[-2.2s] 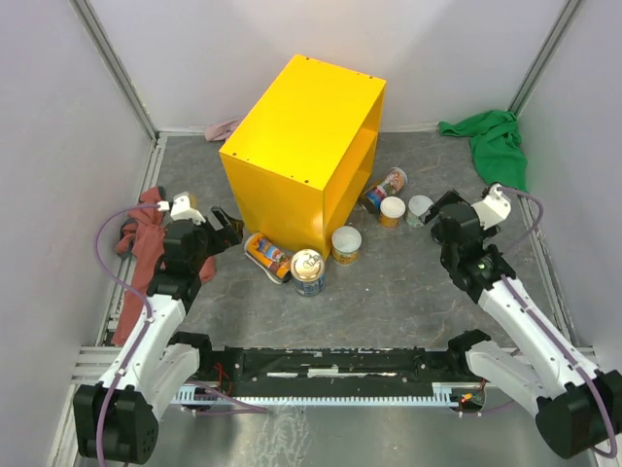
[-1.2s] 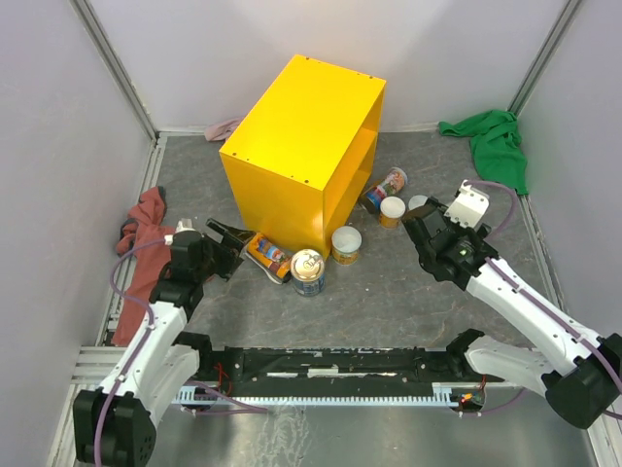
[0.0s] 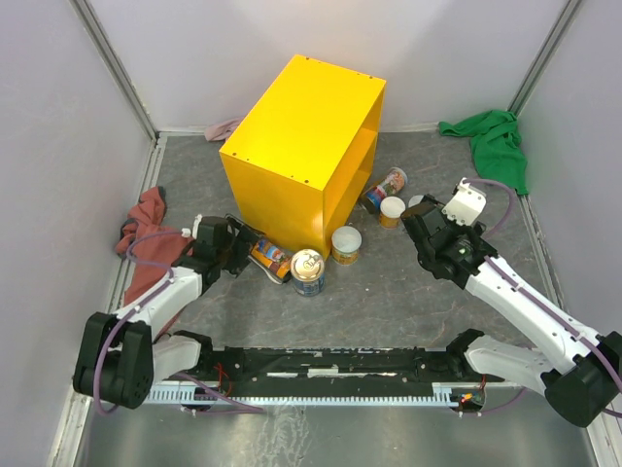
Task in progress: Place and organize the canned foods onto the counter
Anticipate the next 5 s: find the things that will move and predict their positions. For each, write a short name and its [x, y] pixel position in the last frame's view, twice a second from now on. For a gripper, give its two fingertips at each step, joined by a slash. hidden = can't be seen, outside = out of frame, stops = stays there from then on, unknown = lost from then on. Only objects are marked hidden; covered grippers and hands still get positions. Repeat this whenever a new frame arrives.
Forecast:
tall orange can with white lid: [268, 257] [268, 257] [269, 258] [266, 265] [263, 264] [260, 261] [256, 250] [250, 240] [239, 226] [228, 192] [229, 163]
robot's left gripper: [248, 259]/[262, 236] [252, 264]/[268, 242] [257, 259]/[271, 241] [252, 263]/[267, 248] [245, 260]/[262, 247] [240, 259]/[259, 250] [235, 250]/[254, 244] [233, 237]/[252, 233] [220, 223]/[239, 220] [205, 186]/[227, 182] [206, 151]/[231, 148]
robot's right gripper: [422, 221]/[455, 239] [417, 221]/[449, 239] [412, 226]/[445, 242] [412, 233]/[443, 248] [408, 243]/[438, 256] [405, 249]/[434, 259] [404, 255]/[432, 264] [404, 255]/[432, 264] [403, 255]/[430, 264] [402, 253]/[429, 262] [399, 251]/[425, 259]

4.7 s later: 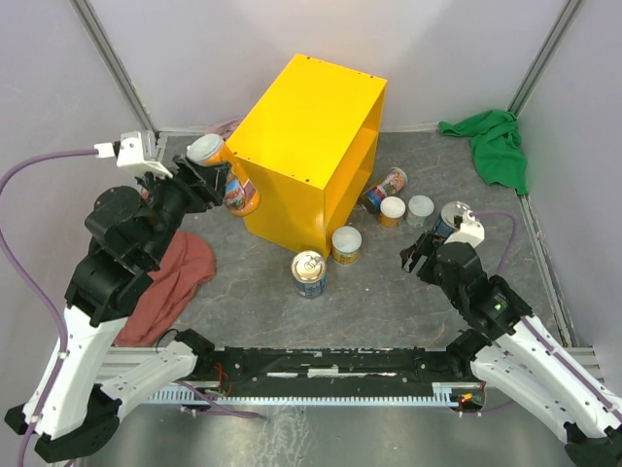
tall orange can with white lid: [224, 175] [232, 154] [239, 134] [273, 129] [281, 125] stops
robot's left gripper: [203, 166]/[226, 163] [208, 142]/[233, 139] [217, 122]/[243, 120] [249, 105]/[276, 109] [267, 111]/[293, 117] [266, 110]/[294, 117] [256, 106]/[293, 114] [240, 106]/[275, 110] [228, 122]/[253, 122] [238, 145]/[258, 144] [246, 161]/[264, 160]
robot's right gripper: [401, 253]/[428, 261] [397, 250]/[423, 258] [392, 245]/[417, 253] [387, 242]/[412, 249] [387, 238]/[413, 244] [385, 230]/[413, 235] [386, 226]/[414, 229] [388, 202]/[416, 201] [376, 176]/[404, 173] [352, 166]/[378, 160] [301, 171]/[332, 156]

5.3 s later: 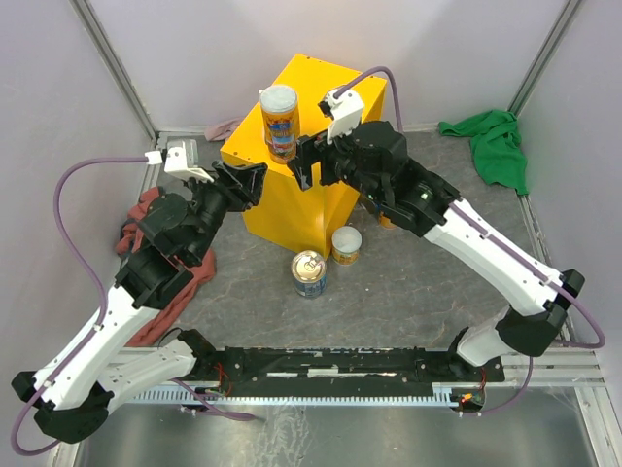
tall orange can with white lid: [281, 125] [281, 125] [283, 120] [290, 100] [298, 72] [302, 54] [304, 49] stops
robot's left gripper: [246, 165]/[263, 163] [245, 165]/[262, 162] [249, 165]/[266, 162] [253, 168]/[269, 166] [257, 173]/[273, 171] [255, 175]/[271, 173] [255, 176]/[271, 174] [255, 178]/[271, 176] [247, 182]/[265, 180] [239, 187]/[256, 184] [242, 189]/[259, 185]
robot's right gripper: [289, 161]/[322, 144] [278, 154]/[313, 136] [277, 144]/[311, 127] [284, 121]/[312, 110] [287, 90]/[312, 80] [294, 72]/[319, 64] [294, 75]/[322, 66] [297, 81]/[328, 72] [315, 97]/[349, 88] [366, 131]/[402, 135] [387, 156]/[418, 170]

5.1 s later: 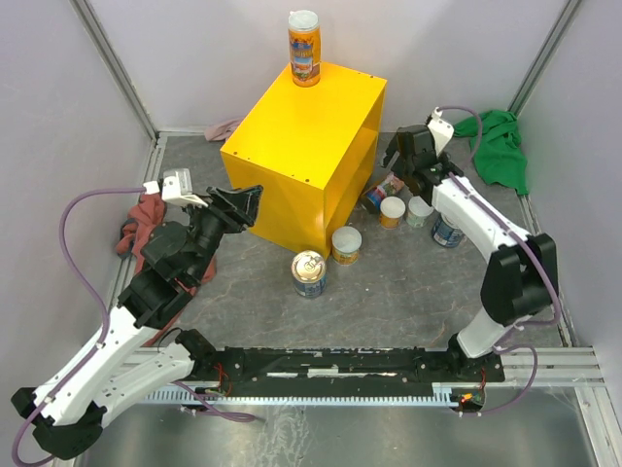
tall blue and orange picture can: [384, 190] [384, 190] [384, 190] [384, 190] [384, 190] [384, 188] [386, 186] [392, 184] [394, 170] [390, 136] [385, 102]
robot's left gripper: [243, 188]/[260, 185] [248, 192]/[265, 189] [244, 194]/[261, 191] [246, 195]/[263, 192] [246, 195]/[263, 192] [245, 195]/[261, 192] [239, 194]/[256, 191] [236, 196]/[252, 193] [238, 198]/[254, 194] [242, 201]/[257, 197] [242, 204]/[257, 200]
robot's right gripper: [390, 159]/[419, 175] [390, 159]/[414, 177] [386, 165]/[409, 183] [385, 175]/[406, 192] [387, 174]/[404, 187] [385, 172]/[403, 184] [387, 166]/[407, 177] [385, 166]/[407, 175] [399, 151]/[425, 158] [413, 112]/[443, 118] [399, 73]/[431, 74]

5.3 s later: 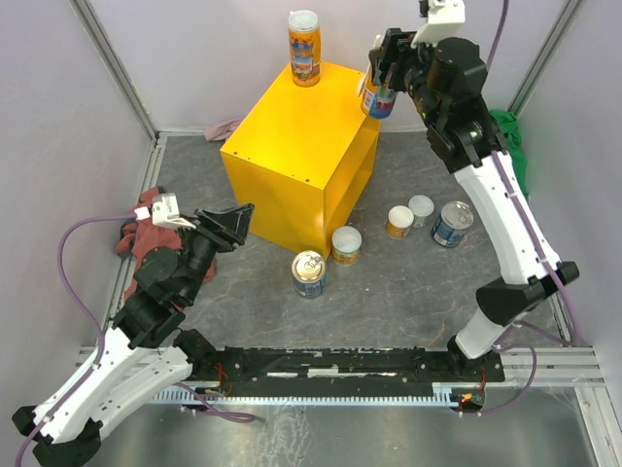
tall blue and orange picture can: [382, 79] [360, 70] [350, 64] stops
robot's left gripper: [237, 207]/[251, 203] [233, 207]/[247, 203] [234, 207]/[247, 203] [234, 207]/[249, 203] [235, 207]/[251, 203] [229, 208]/[246, 204] [227, 213]/[244, 209] [240, 226]/[256, 221] [251, 236]/[263, 231] stops
robot's right gripper: [374, 51]/[407, 49] [341, 47]/[371, 41] [337, 44]/[366, 37] [335, 43]/[365, 35] [331, 46]/[369, 37] [339, 43]/[379, 34] [360, 75]/[403, 68] [399, 186]/[437, 189] [431, 220]/[466, 234] [436, 224]/[469, 243] [436, 230]/[466, 249]

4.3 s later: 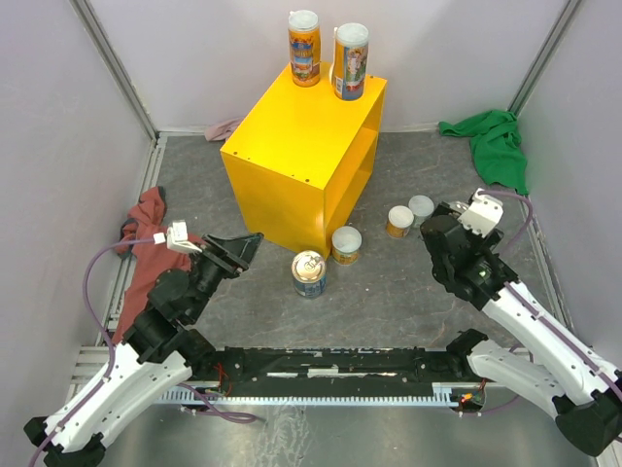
dark blue tin with silver top: [452, 224] [452, 224] hidden hidden [451, 224] [452, 223] [453, 223] [446, 217] [428, 194] [410, 171] [369, 141]
robot's left gripper: [251, 238]/[261, 233] [251, 237]/[260, 232] [260, 239]/[269, 235] [264, 236]/[272, 232] [266, 236]/[275, 232] [264, 235]/[273, 230] [263, 234]/[272, 229] [261, 235]/[270, 230] [259, 238]/[268, 233] [258, 238]/[267, 233] [256, 232]/[265, 227]
robot's right gripper: [437, 224]/[471, 242] [433, 228]/[465, 247] [441, 229]/[470, 249] [440, 219]/[469, 238] [440, 216]/[468, 235] [444, 214]/[471, 232] [446, 212]/[472, 229] [442, 217]/[471, 232] [428, 212]/[462, 223] [405, 163]/[444, 169] [357, 119]/[398, 118]

